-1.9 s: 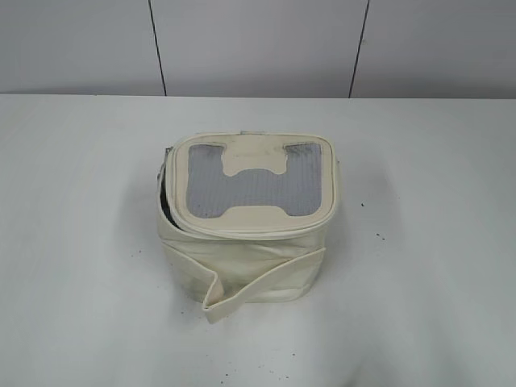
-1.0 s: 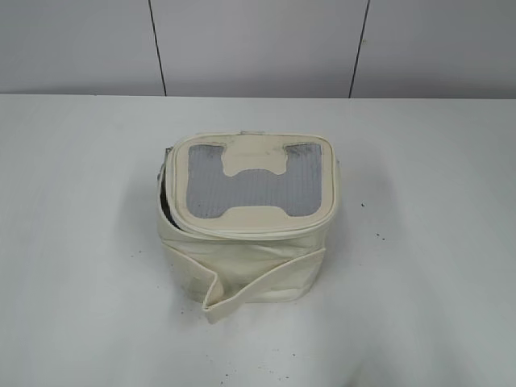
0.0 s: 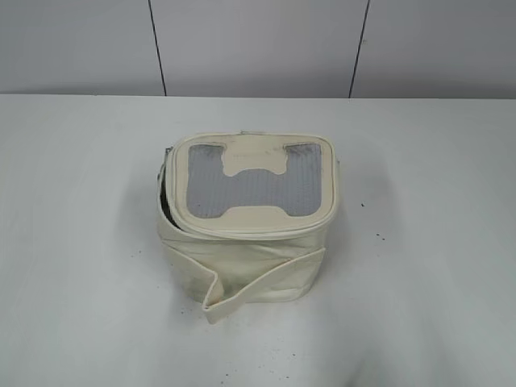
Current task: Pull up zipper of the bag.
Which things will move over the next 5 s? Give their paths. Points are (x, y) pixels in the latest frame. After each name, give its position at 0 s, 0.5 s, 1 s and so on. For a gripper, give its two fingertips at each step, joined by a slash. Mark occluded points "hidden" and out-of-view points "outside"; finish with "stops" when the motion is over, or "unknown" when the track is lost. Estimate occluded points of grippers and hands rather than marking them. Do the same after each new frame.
metal ring zipper pull: (164, 163) (164, 163) (164, 163) (164, 163) (164, 163) (162, 163) (160, 164) (160, 162) (159, 159) (154, 155) (171, 207)
robot's left gripper: outside outside (44, 160)/(63, 158) (102, 153)/(114, 153) (130, 179)/(142, 180) (115, 177)/(135, 187) (121, 167)/(138, 182) (143, 145)/(161, 170) (158, 167)/(159, 169) (138, 170)/(138, 170) (145, 217)/(145, 217)
robot's right gripper: outside outside (411, 105)/(448, 75) (278, 81)/(295, 63) (213, 125)/(226, 108) (215, 146)/(225, 133) (222, 145)/(222, 144) (222, 145)/(223, 144) (222, 145)/(223, 144) (226, 137)/(227, 136) (224, 136)/(225, 136)

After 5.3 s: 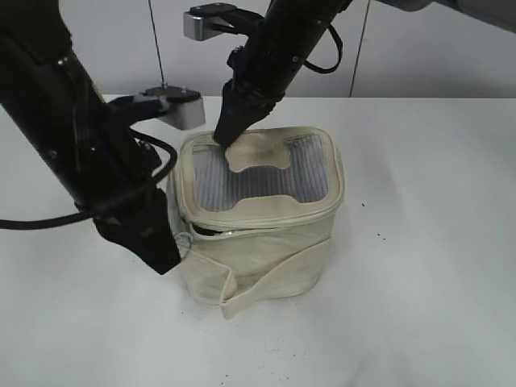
cream bag with mesh lid: (255, 215) (259, 215) (264, 212) (265, 212) (264, 213) (262, 214) (261, 214) (261, 214) (263, 218) (268, 224) (269, 225)
metal ring zipper pull: (183, 240) (198, 244) hidden hidden hidden (279, 244) (288, 244) (284, 245) (287, 254) (286, 271) (281, 275)
robot's left gripper: (169, 263)/(169, 263) (215, 281)/(215, 281) (307, 231)/(307, 231) (318, 239)/(318, 239) (303, 243)/(304, 244) (212, 194)/(245, 220) (225, 112)/(262, 128) (261, 103)/(290, 120) (286, 142)/(300, 151) (304, 157)/(306, 159) (305, 158)/(307, 159)
robot's right gripper: (224, 137)/(225, 136) (223, 136)/(224, 136) (225, 136)/(226, 135) (224, 136)/(225, 135) (223, 135)/(227, 132) (238, 120)/(266, 107) (310, 84)/(342, 78) (379, 94)/(412, 92) (396, 196)/(423, 189) (363, 206)/(386, 193) (351, 195)/(367, 183)

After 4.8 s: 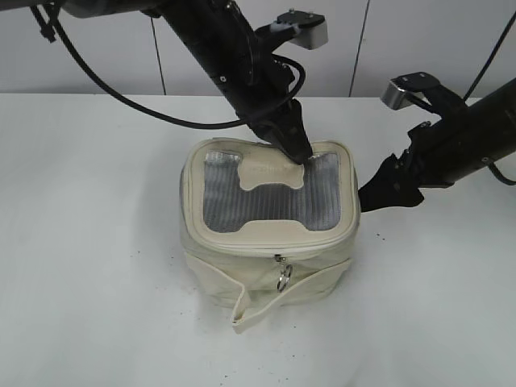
metal ring zipper pull: (284, 274) (278, 276) (277, 278) (282, 272) (284, 270) (284, 269) (284, 269) (286, 269) (281, 268) (274, 266) (249, 265)
robot's right gripper: (358, 202)/(379, 188) (342, 199)/(357, 186) (337, 188)/(337, 188) (363, 204)/(363, 204) (384, 202)/(384, 202) (362, 211)/(374, 201) (339, 196)/(350, 187) (356, 206)/(356, 206) (378, 217)/(378, 217) (364, 298)/(364, 298) (248, 293)/(248, 292)

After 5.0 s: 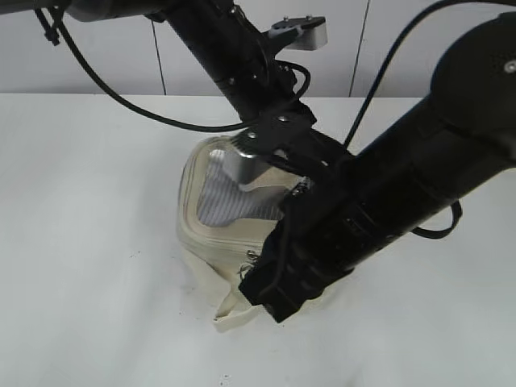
metal ring zipper pull: (249, 265) hidden (265, 272) stops
robot's left gripper: (307, 159)/(309, 160) (306, 157)/(309, 159) (249, 94)/(267, 107) (96, 12)/(122, 23) outside outside stops
robot's right gripper: (248, 293)/(248, 292) (264, 285)/(291, 267) (340, 208)/(387, 197) (476, 209)/outside outside outside outside stops

